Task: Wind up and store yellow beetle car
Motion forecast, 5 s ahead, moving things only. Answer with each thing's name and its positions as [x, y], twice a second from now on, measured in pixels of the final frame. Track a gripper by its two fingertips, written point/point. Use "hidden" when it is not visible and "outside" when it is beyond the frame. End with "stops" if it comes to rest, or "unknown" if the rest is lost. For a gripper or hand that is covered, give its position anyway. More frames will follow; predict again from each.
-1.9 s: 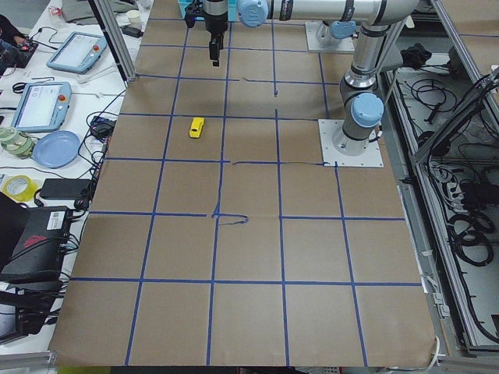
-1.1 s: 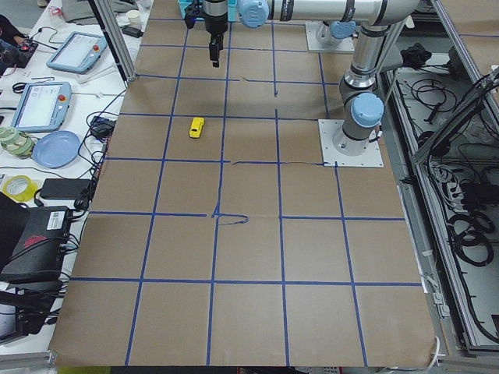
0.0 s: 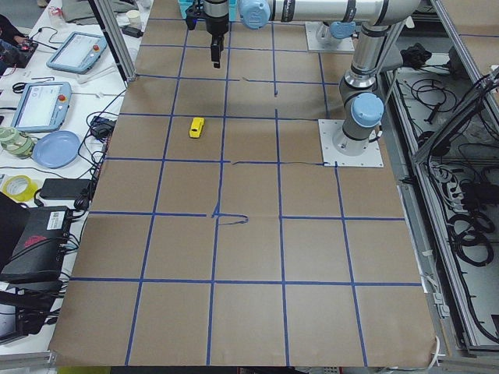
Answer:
black robot gripper: [217, 68]/[214, 61] [217, 68]/[214, 61] [217, 68]/[215, 61] [217, 69]/[215, 62] [218, 69]/[215, 62] [218, 69]/[215, 62] [216, 74]/[215, 67] [214, 84]/[215, 77] [212, 94]/[215, 87] [210, 105]/[215, 99] [208, 116]/[211, 110]

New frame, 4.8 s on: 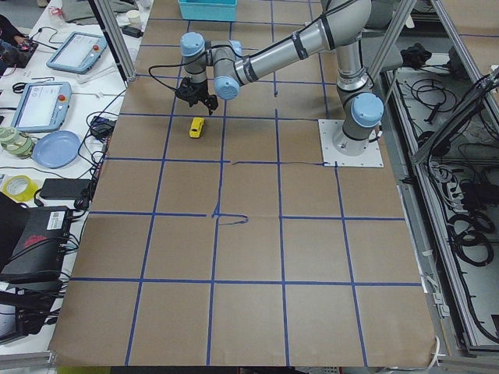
yellow beetle toy car: [196, 127] [196, 127] [195, 128] [193, 124] [192, 117] [191, 112] [192, 115] [193, 117] [192, 124] [191, 132] [191, 139]
black robot gripper: [210, 115]/[214, 108] [206, 120]/[205, 115] [202, 126]/[196, 121] [199, 126]/[191, 122] [197, 118]/[188, 116] [196, 114]/[187, 113] [197, 116]/[188, 115] [198, 119]/[188, 118] [197, 126]/[188, 125] [197, 134]/[186, 133] [196, 141]/[185, 140]

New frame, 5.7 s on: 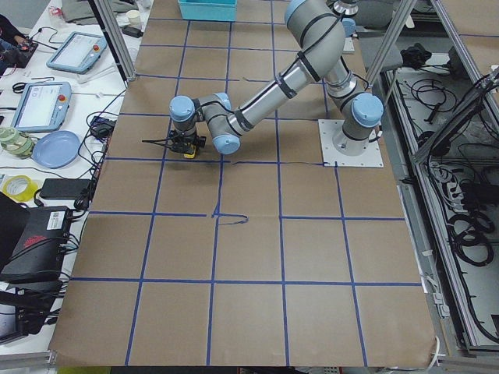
yellow beetle toy car: [190, 148] [197, 116] hidden hidden hidden hidden hidden hidden [214, 28] hidden hidden
black robot gripper: [196, 150]/[184, 150] [199, 145]/[194, 140] [203, 130]/[201, 123] [206, 108]/[206, 101] [214, 96]/[214, 89] [223, 85]/[221, 78] [227, 78]/[225, 71] stops

